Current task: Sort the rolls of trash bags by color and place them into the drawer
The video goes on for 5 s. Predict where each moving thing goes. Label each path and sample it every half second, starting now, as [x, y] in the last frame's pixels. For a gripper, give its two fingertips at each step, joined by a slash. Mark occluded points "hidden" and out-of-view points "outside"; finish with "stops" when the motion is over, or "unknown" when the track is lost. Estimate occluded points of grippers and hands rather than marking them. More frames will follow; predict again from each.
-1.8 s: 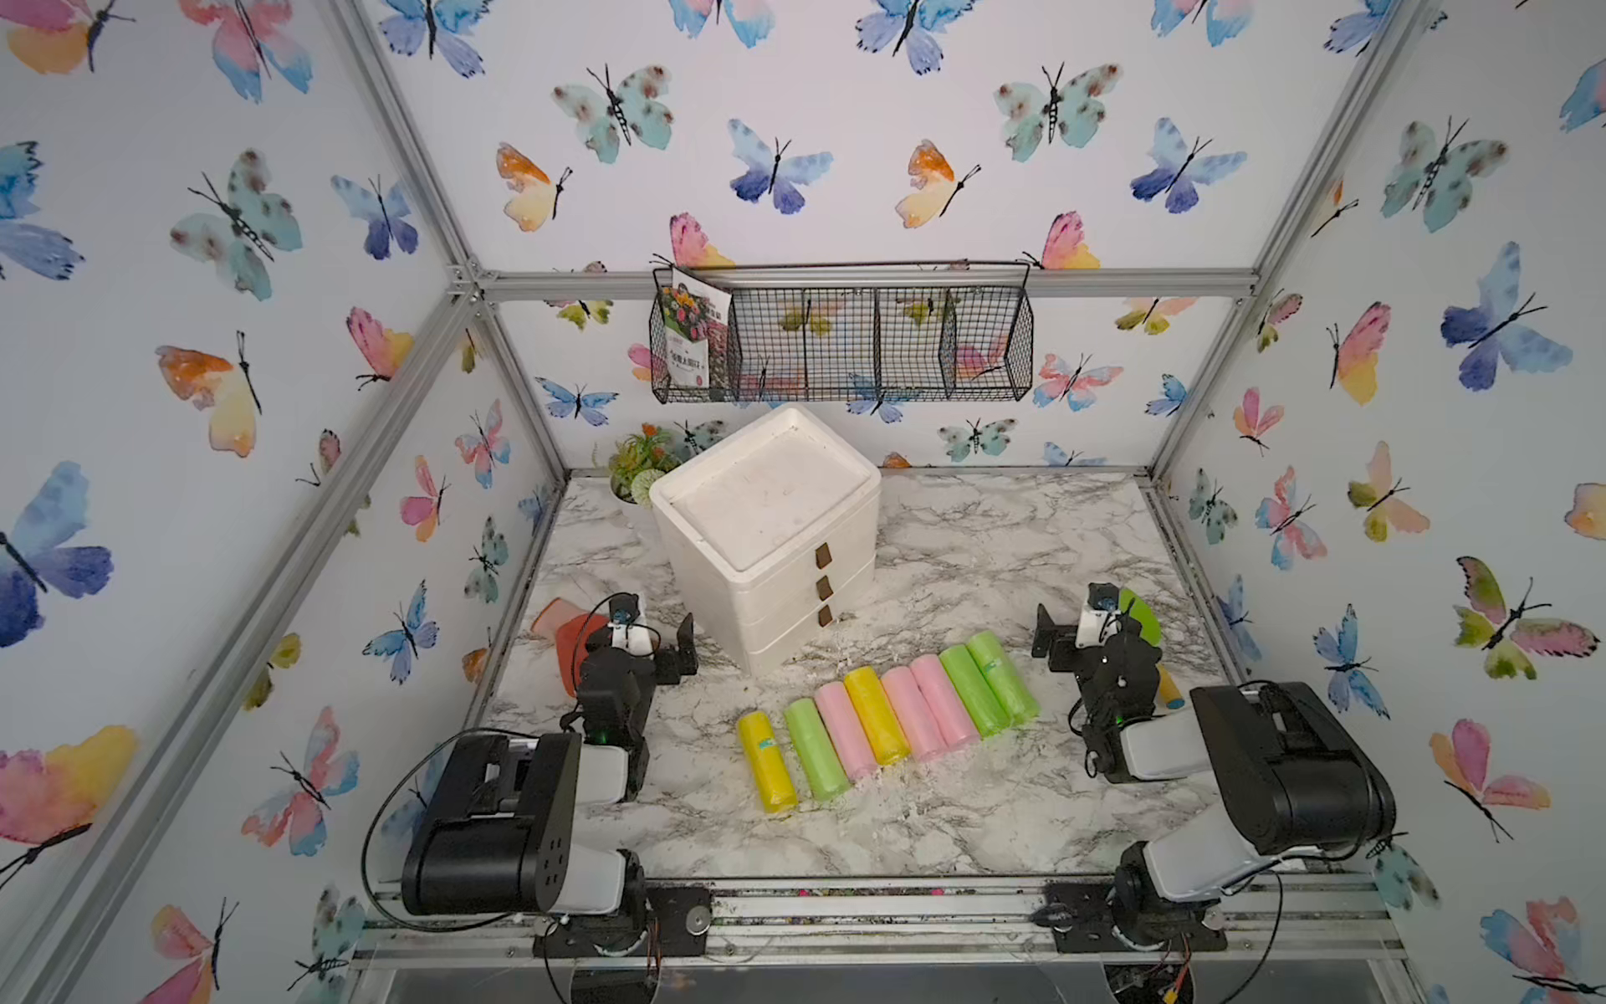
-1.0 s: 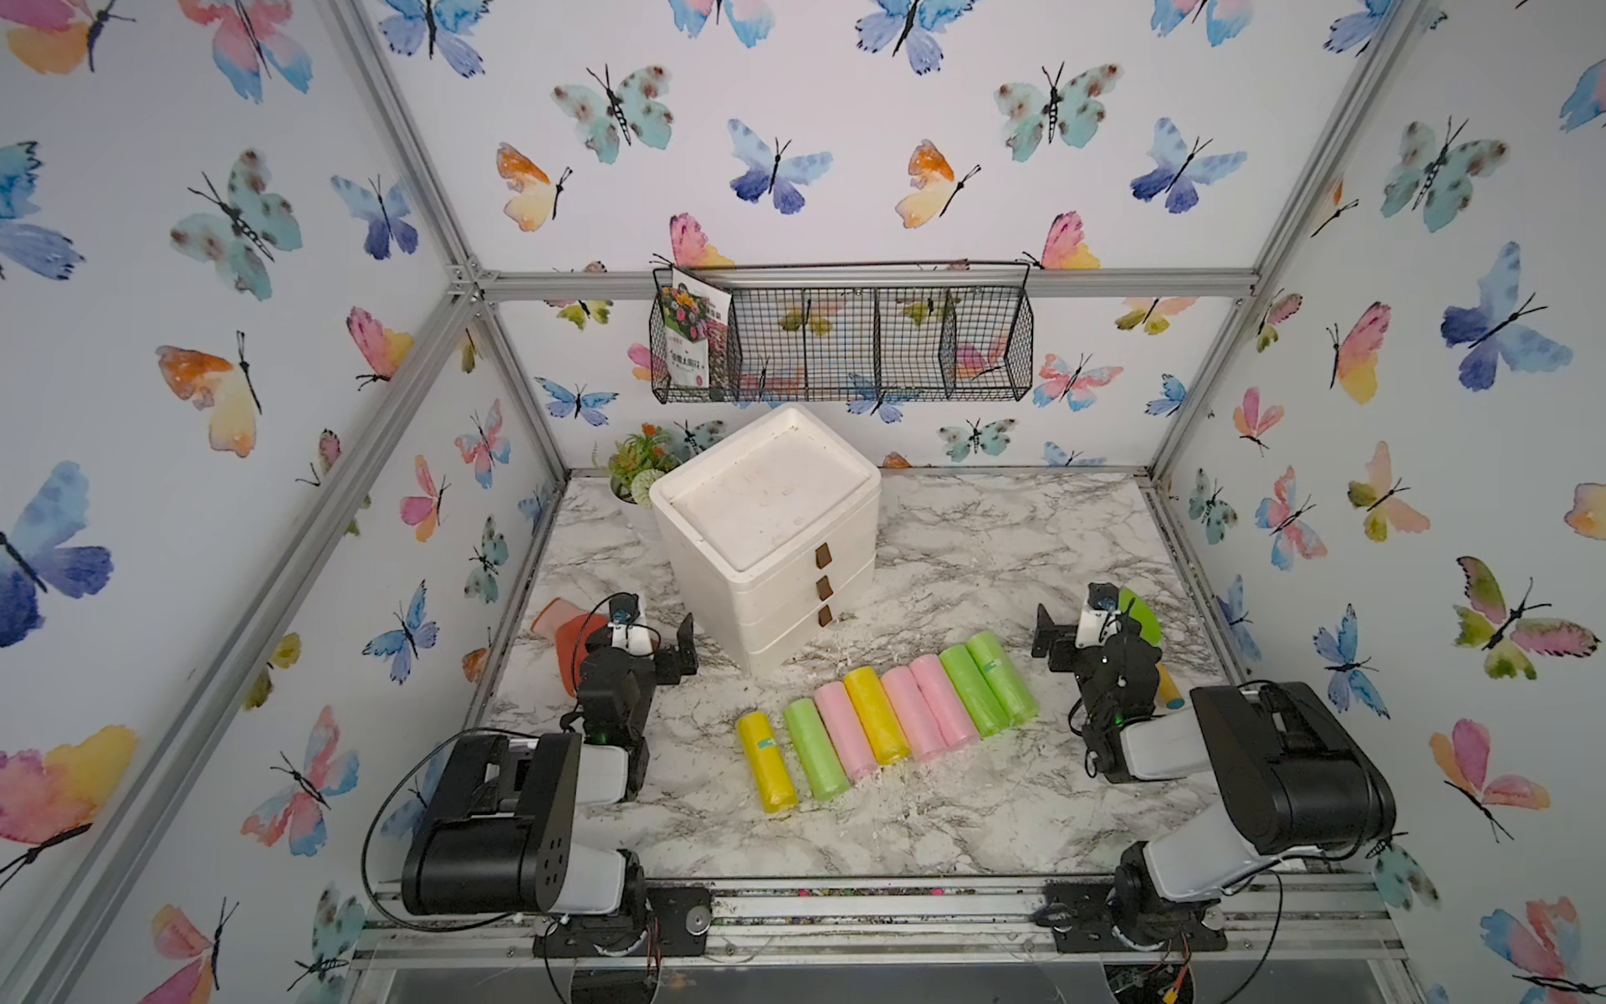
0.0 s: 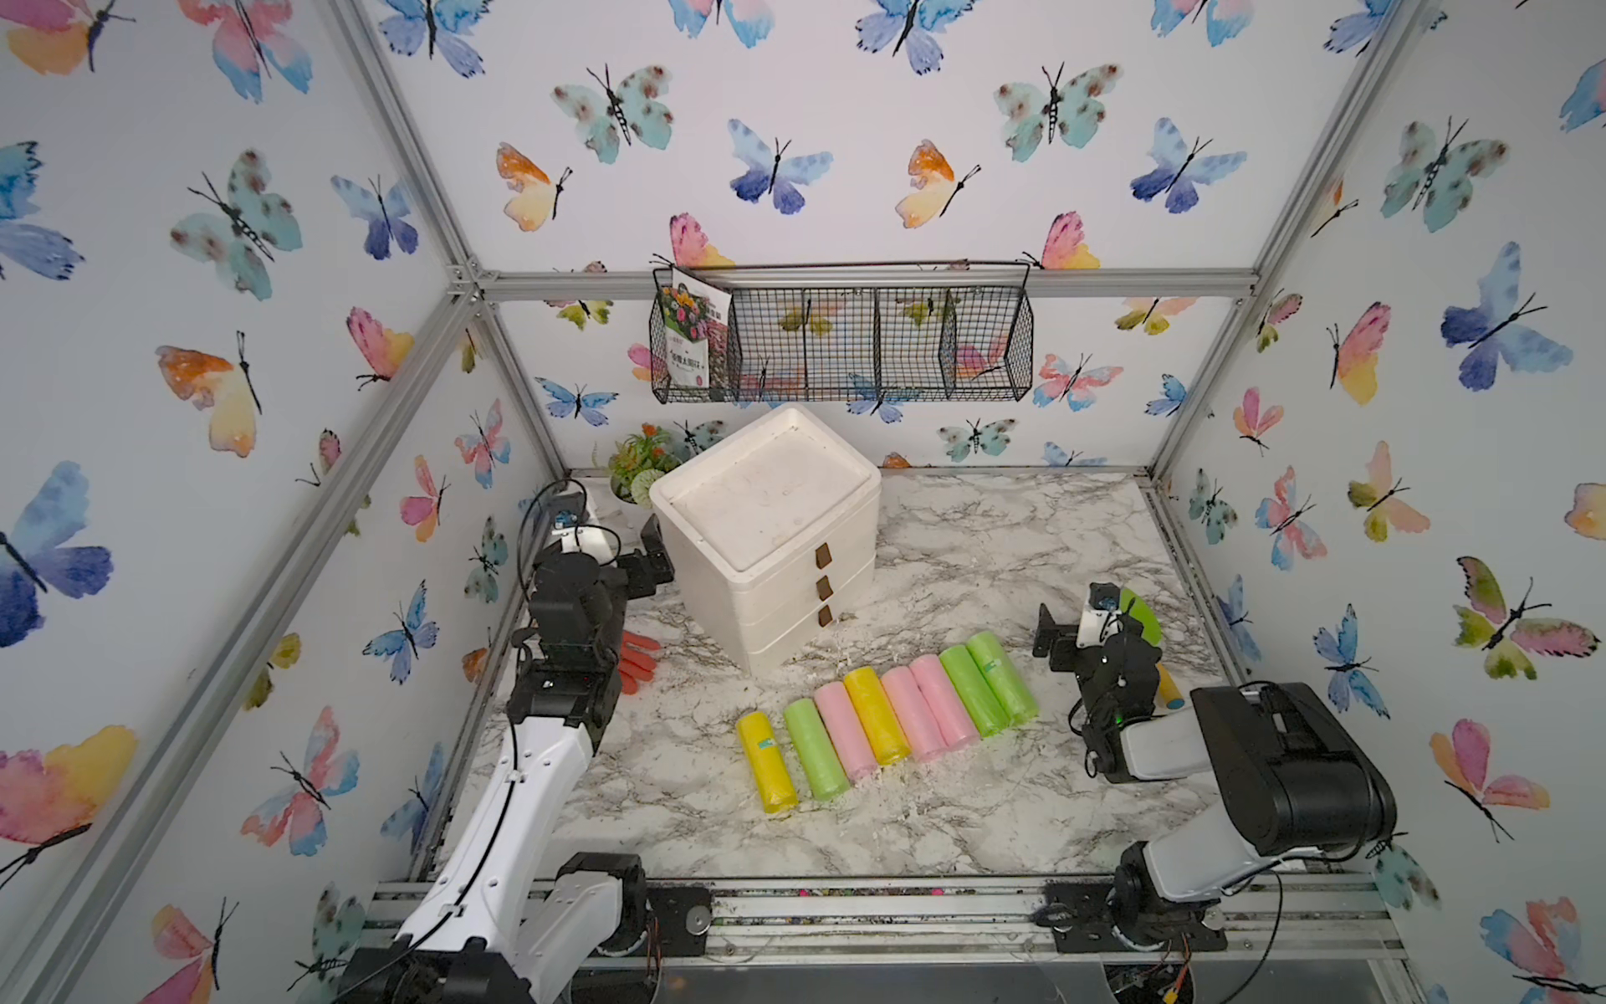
robot's left gripper: [579, 531]/[651, 518] [598, 523]/[666, 505] [609, 515]/[676, 491] [643, 528]/[678, 504] [653, 538]/[683, 512] [661, 513]/[686, 492] [660, 508]/[671, 500] stops
robot's right gripper: [1046, 604]/[1109, 606] [1051, 521]/[1111, 527] [1008, 529]/[1063, 527] [954, 546]/[998, 537] [939, 555]/[980, 546] [937, 557]/[978, 549] [936, 560]/[977, 552] [879, 586]/[912, 577] [844, 592]/[873, 586] [819, 596]/[842, 592] [808, 577]/[827, 574]

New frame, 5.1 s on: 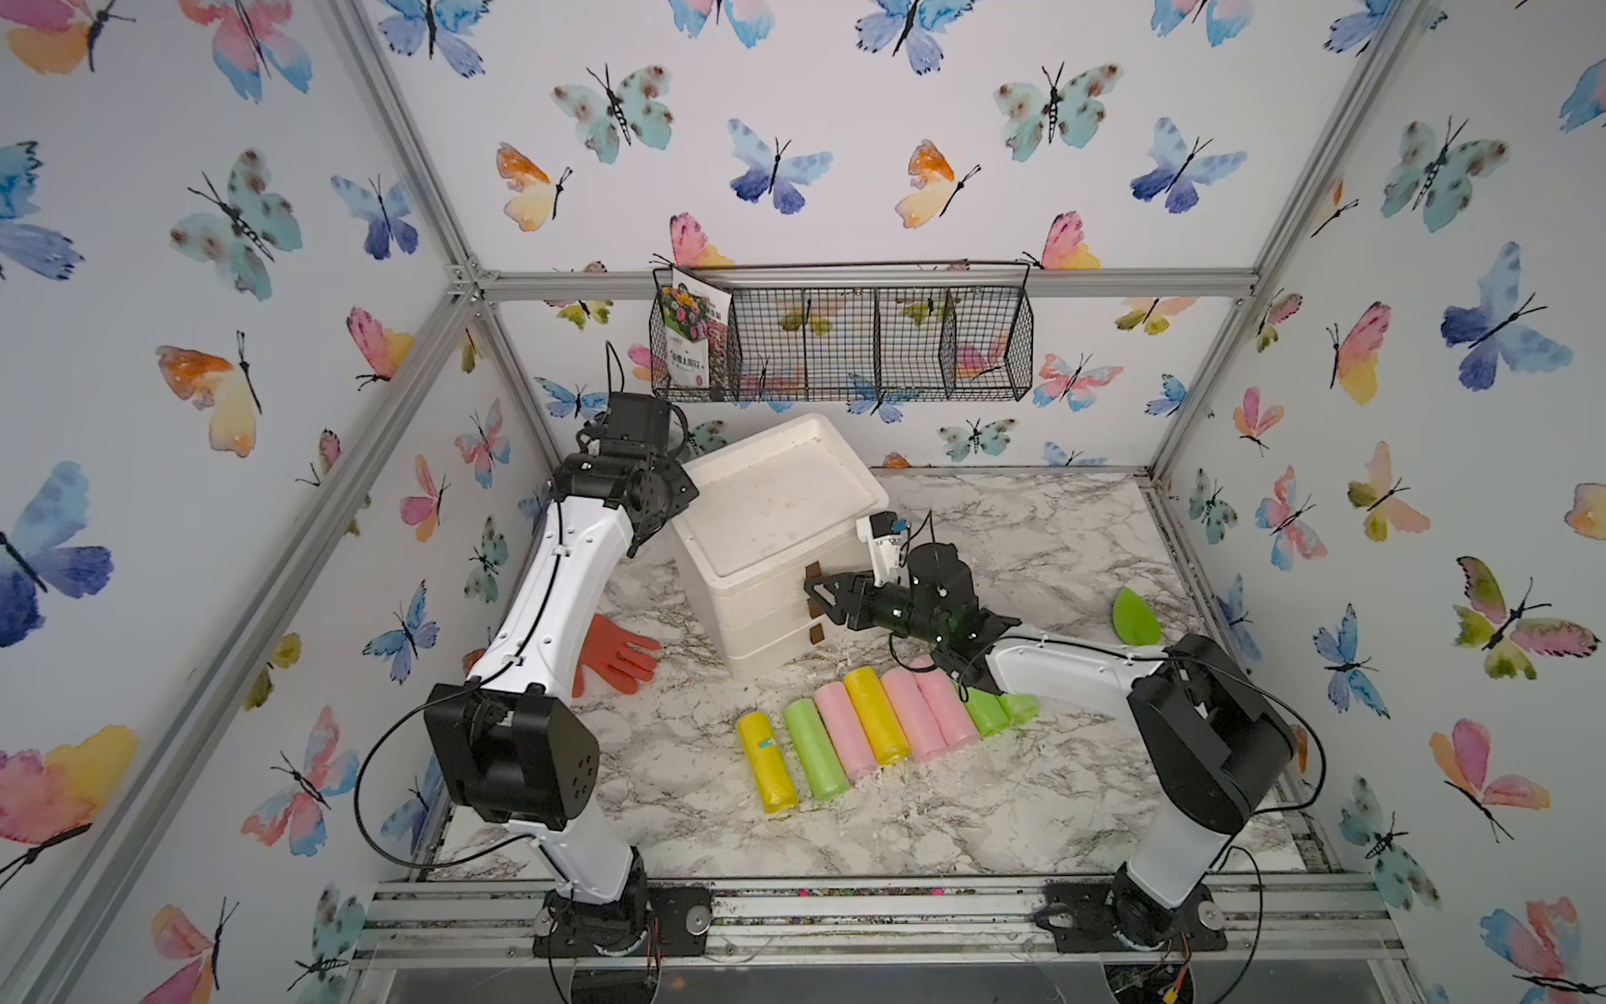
white drawer with brown handle: [780, 522] [780, 522] [782, 526] [797, 552] [813, 583] [818, 590] [816, 594] stops
robot's right gripper: [807, 580]/[825, 577] [809, 577]/[819, 575] [816, 577]/[817, 577] [845, 603]/[846, 603] [878, 636]/[878, 636] [873, 647]/[873, 647] [859, 660]/[859, 660] [876, 661]/[876, 661] [879, 682]/[907, 677] [983, 638]/[1034, 634] [1000, 655]/[1040, 656]

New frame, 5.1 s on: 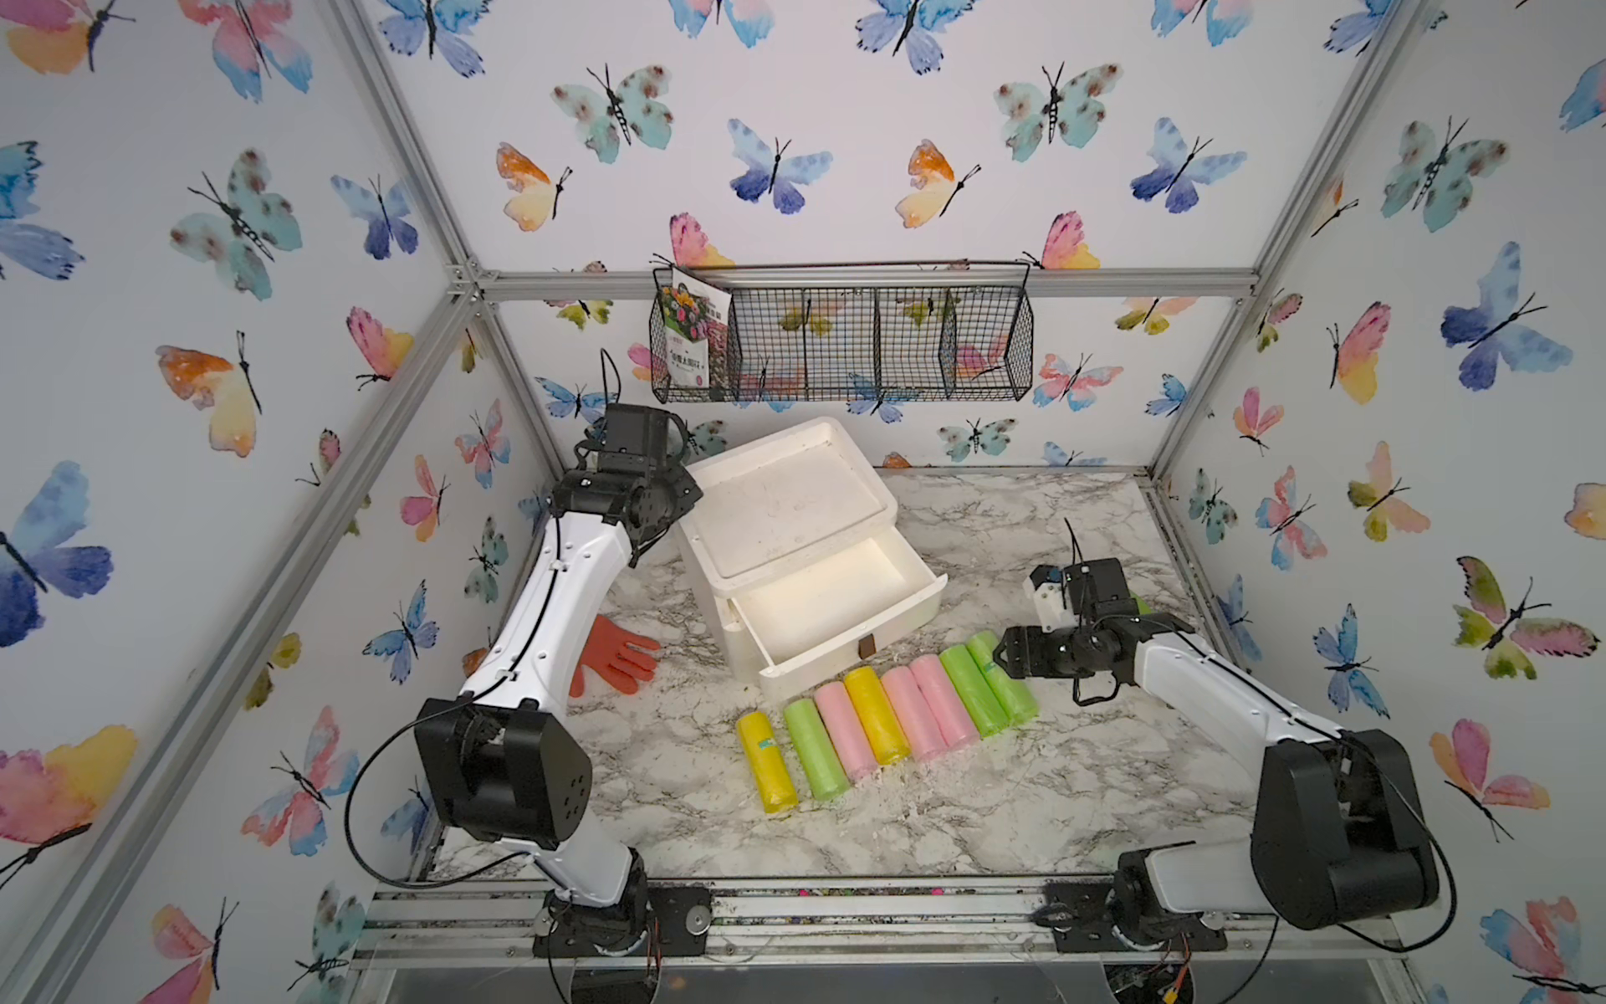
green trash bag roll: [1001, 678] [1001, 678] [1002, 676] [1004, 673] [1024, 632] [1027, 550] [956, 561] [886, 582] [858, 577] [811, 575] [826, 595]
robot's right gripper: [996, 655]/[1036, 655] [985, 665]/[1022, 666] [986, 669]/[1020, 671] [986, 666]/[1008, 667] [1007, 629]/[1030, 631] [1020, 540]/[1033, 549] [953, 545]/[958, 563] [882, 563]/[888, 586] [864, 561]/[871, 592] [856, 541]/[869, 571] [946, 601]/[994, 618]

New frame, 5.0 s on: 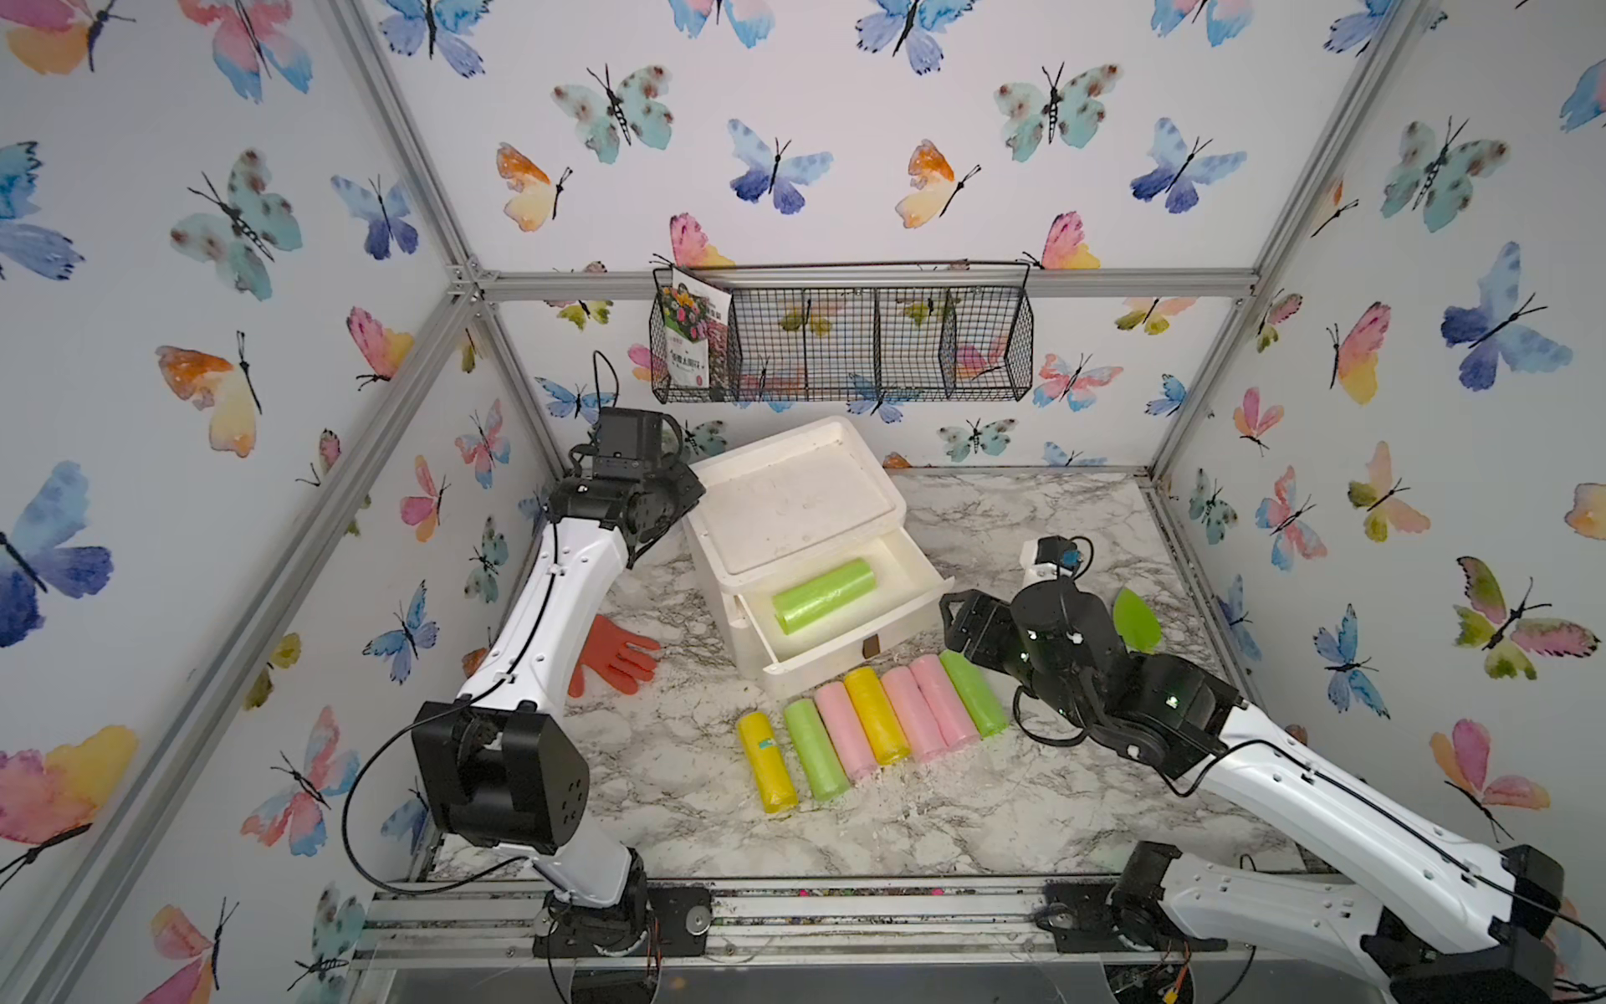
green trash bag roll: [974, 690] [974, 690] [974, 690] [974, 690] [991, 695] [1001, 638] [955, 611] [909, 585] [859, 577] [811, 577] [811, 577]
robot's right gripper: [946, 601]/[994, 618] [970, 649]/[1025, 655] [960, 684]/[1009, 686] [953, 678]/[997, 678] [969, 680]/[996, 681] [982, 628]/[1008, 632] [963, 581]/[974, 597] [900, 556]/[908, 578] [869, 553]/[877, 584] [850, 540]/[866, 570] [834, 732]/[869, 720]

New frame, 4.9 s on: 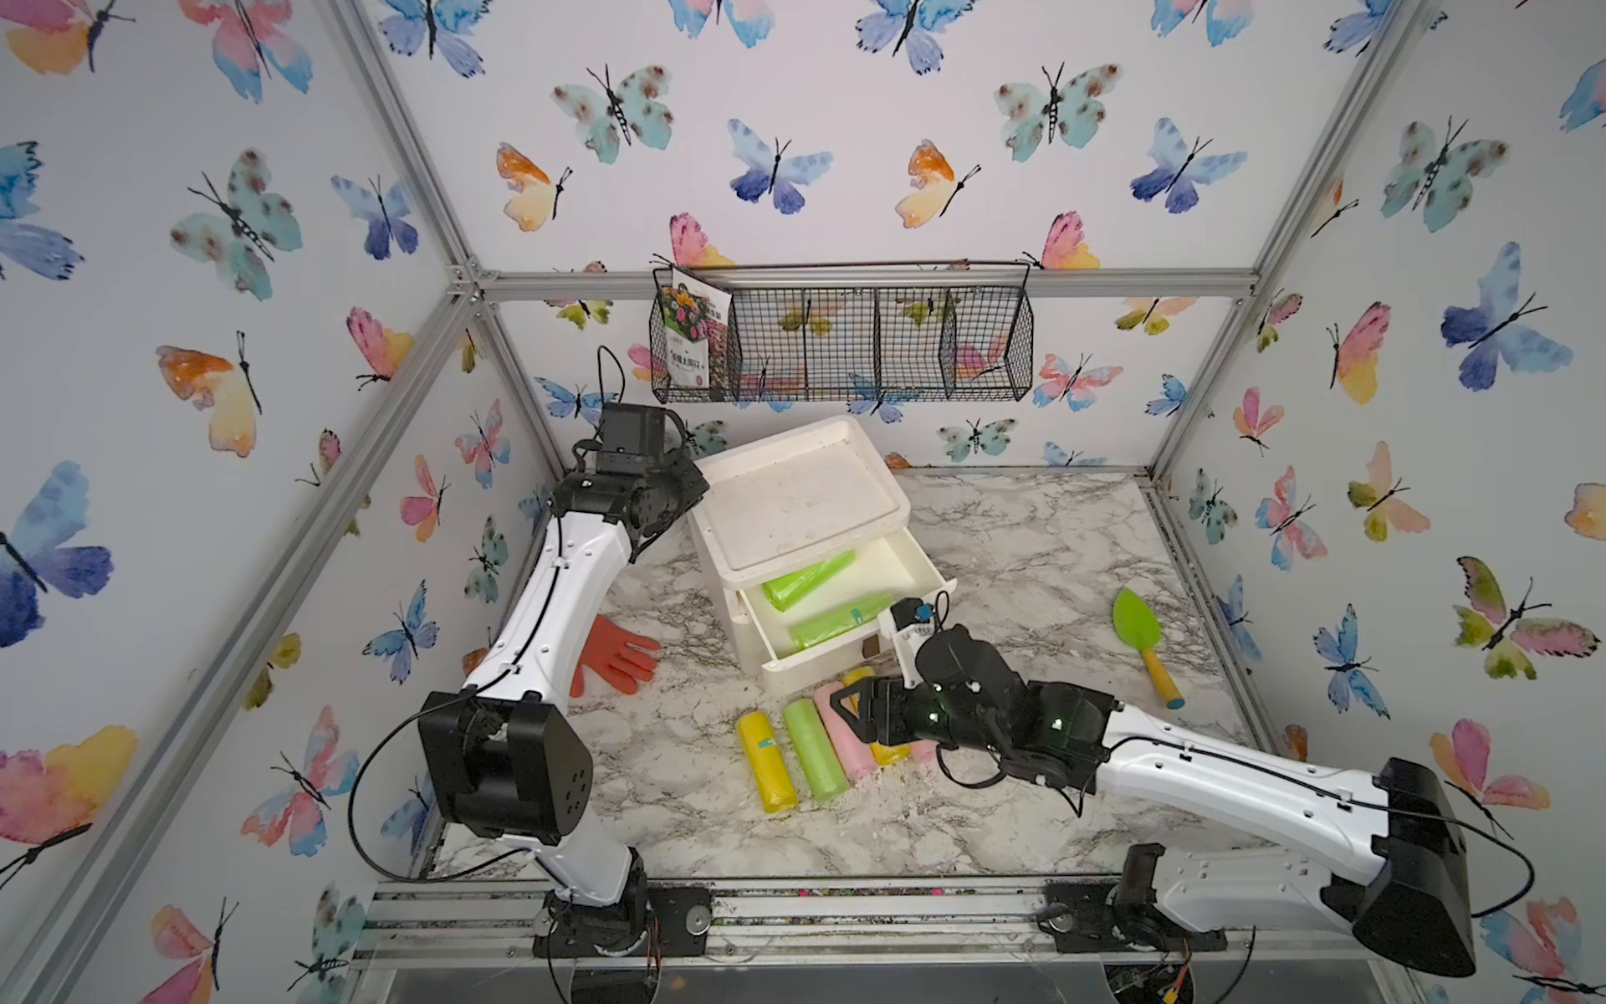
light green trash bag roll: [816, 748] [816, 748] [816, 748] [816, 748] [814, 749] [802, 754] [817, 757] [835, 746] [870, 674] [904, 606] [911, 577]
robot's right gripper: [832, 697]/[868, 692] [822, 767]/[858, 745] [815, 761]/[852, 738] [803, 771]/[837, 748] [805, 775]/[833, 755] [795, 776]/[826, 756] [821, 780]/[845, 766] [835, 798]/[856, 782] [875, 760]/[894, 743] [899, 641]/[918, 645] [897, 592]/[907, 609]

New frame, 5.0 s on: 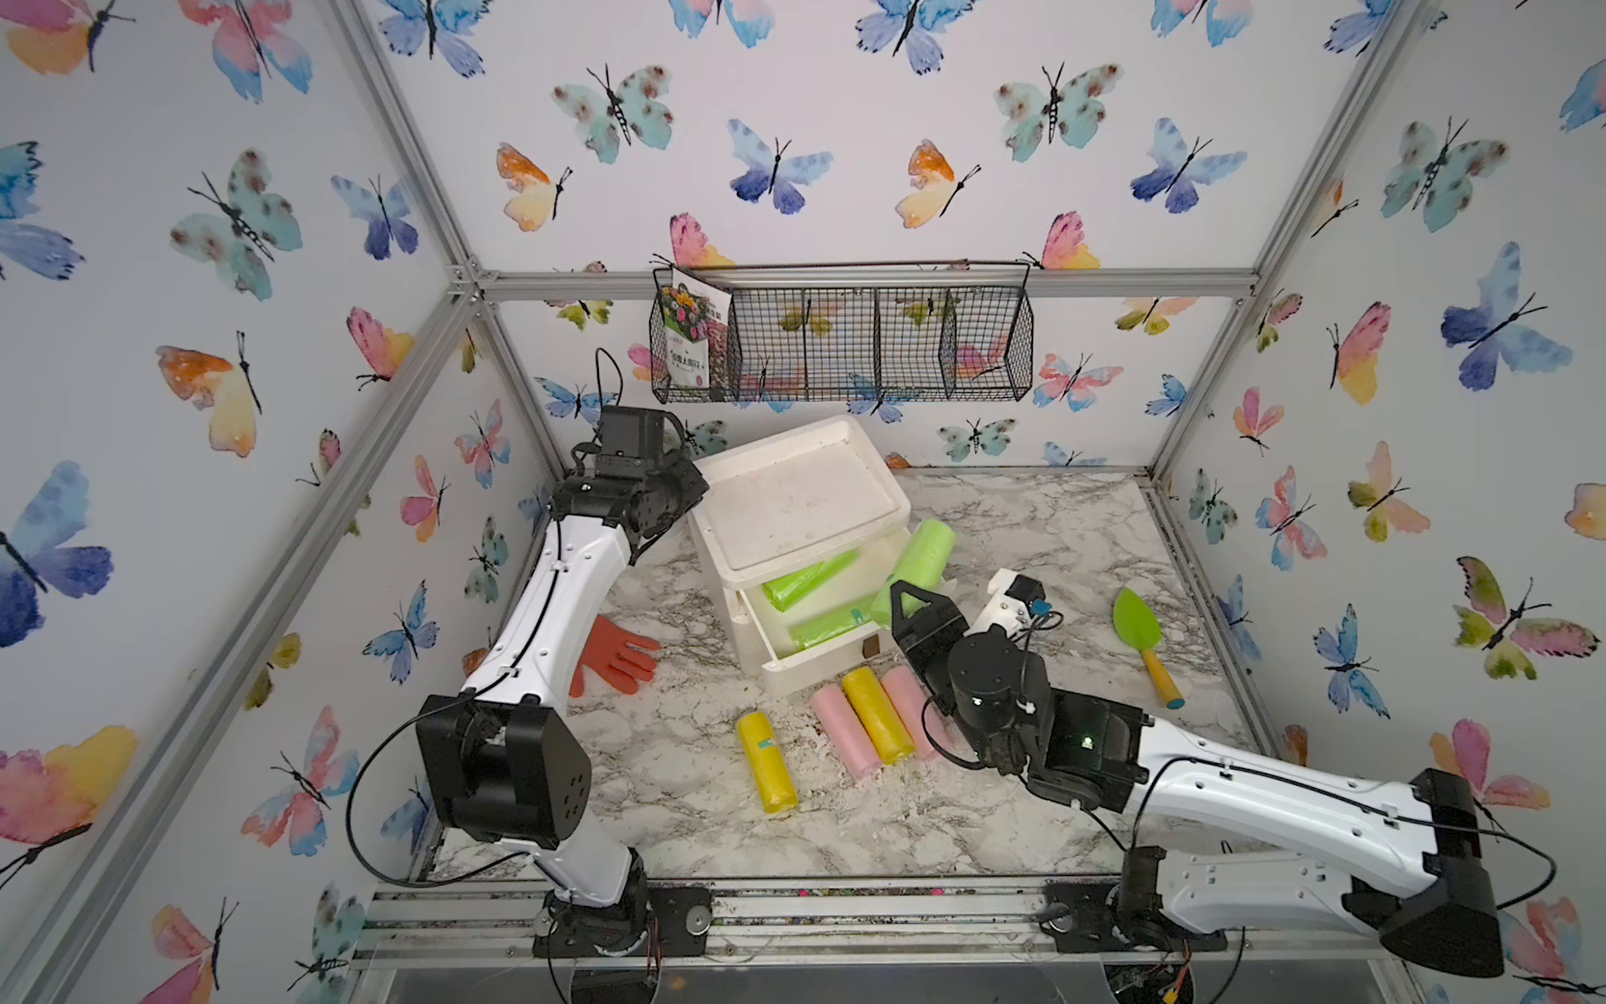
white drawer with brown handle: [833, 602] [833, 602] [833, 602] [833, 602] [834, 602] [835, 602] [834, 601] [821, 578] [804, 542] [795, 520] [790, 505]
light green trash bag roll: [911, 577] [871, 567] [828, 590] [821, 592] [821, 592] [822, 592] [823, 591] [815, 576] [807, 560] hidden hidden
robot's right gripper: [897, 592]/[907, 609] [857, 574]/[865, 598] [841, 570]/[852, 606] [861, 556]/[883, 587] [963, 613]/[1020, 625] [950, 649]/[971, 650] [921, 627]/[921, 627] [870, 630]/[870, 630] [835, 594]/[835, 594] [826, 567]/[826, 567] [835, 551]/[836, 551]

